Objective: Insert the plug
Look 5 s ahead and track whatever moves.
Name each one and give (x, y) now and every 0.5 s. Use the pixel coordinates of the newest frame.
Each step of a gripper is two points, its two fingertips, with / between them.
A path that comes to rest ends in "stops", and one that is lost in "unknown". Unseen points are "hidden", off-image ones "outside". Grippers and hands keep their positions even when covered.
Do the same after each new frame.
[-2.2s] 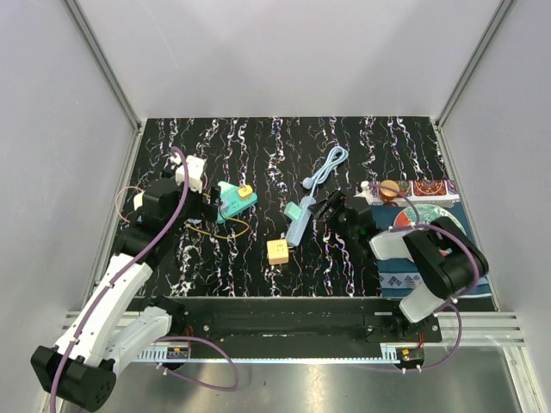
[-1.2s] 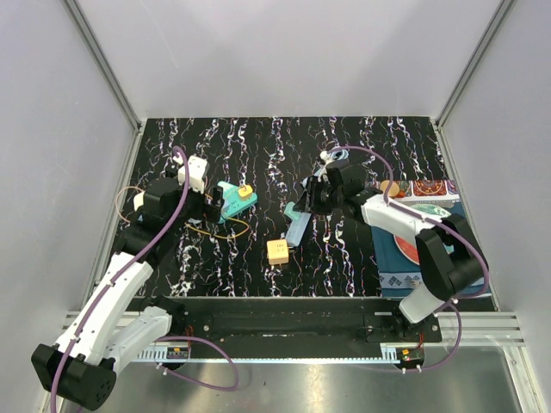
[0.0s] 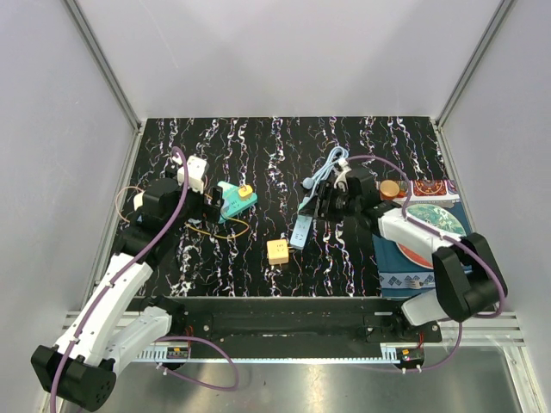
orange cube plug adapter: (277, 251) (277, 251) (277, 251) (278, 252) (280, 249) (287, 218) (275, 220) (266, 222) (267, 221) (270, 223) (271, 227)
left gripper: (219, 191)/(216, 220) (216, 191)/(214, 220) (211, 191)/(210, 218) (210, 191)/(209, 219) (212, 198)/(209, 224) (229, 194)/(246, 227) (246, 201)/(262, 237) (258, 208)/(273, 242) (262, 212)/(272, 238) (268, 219)/(268, 239) (270, 221)/(268, 242)
right gripper: (303, 206)/(307, 214) (281, 238)/(296, 237) (270, 253)/(287, 249) (267, 255)/(290, 249) (272, 253)/(292, 247) (289, 217)/(291, 224) (279, 220)/(281, 226) (272, 223)/(274, 228) (280, 224)/(289, 234) (292, 230)/(315, 249) (282, 233)/(307, 252)

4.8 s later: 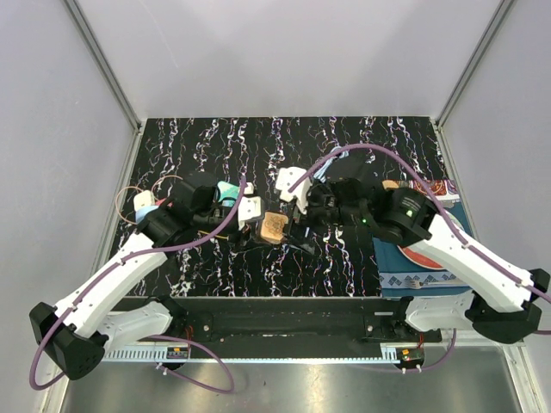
orange cube plug adapter: (273, 227) (268, 228) (265, 227) (299, 227) (298, 230) stops
left gripper: (271, 221)/(269, 241) (268, 222)/(266, 243) (264, 221)/(263, 243) (231, 197)/(222, 221) (210, 187)/(209, 207) stops
right gripper: (288, 233)/(313, 252) (268, 233)/(295, 250) (266, 232)/(293, 247) (293, 225)/(314, 240) stops

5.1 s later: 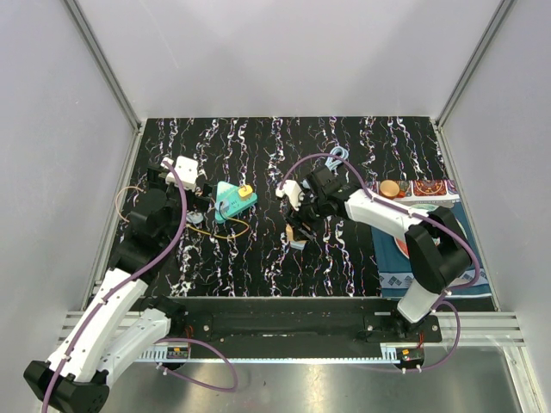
left gripper: (210, 188)/(208, 208) (209, 188)/(208, 208) (210, 188)/(208, 209) (209, 188)/(208, 209) (206, 188)/(205, 209) (205, 188)/(203, 209) (205, 188)/(203, 209) (205, 188)/(203, 209) (204, 188)/(202, 209) (203, 188)/(201, 208) (190, 181)/(194, 204)
right gripper: (289, 223)/(310, 238) (289, 224)/(310, 240) (290, 224)/(311, 241) (290, 226)/(311, 242) (284, 222)/(300, 233) (281, 223)/(297, 234) (284, 227)/(300, 236) (286, 230)/(302, 237) (285, 230)/(301, 237) (279, 223)/(296, 232) (292, 194)/(307, 206)

